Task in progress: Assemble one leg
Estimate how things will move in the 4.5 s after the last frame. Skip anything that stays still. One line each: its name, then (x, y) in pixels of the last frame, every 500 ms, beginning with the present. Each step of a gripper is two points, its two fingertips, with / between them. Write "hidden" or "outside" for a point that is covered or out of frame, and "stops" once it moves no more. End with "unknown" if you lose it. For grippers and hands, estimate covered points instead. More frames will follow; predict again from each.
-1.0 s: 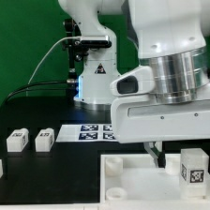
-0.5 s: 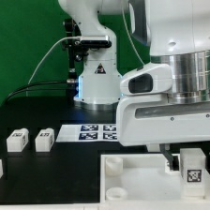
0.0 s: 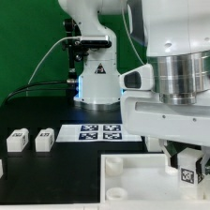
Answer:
white square tabletop: (156, 180) (156, 180) (156, 180) (156, 180) (156, 180) (156, 180) (156, 178) (154, 177) (151, 178) (151, 179)
gripper: (180, 167)/(198, 172) (184, 164)/(188, 172) (179, 162)/(197, 176) (169, 165)/outside (171, 168)/outside (183, 166)/(203, 168) (187, 162)/(195, 171) (191, 162)/(191, 172) (193, 157)/(191, 176) (208, 140)/outside

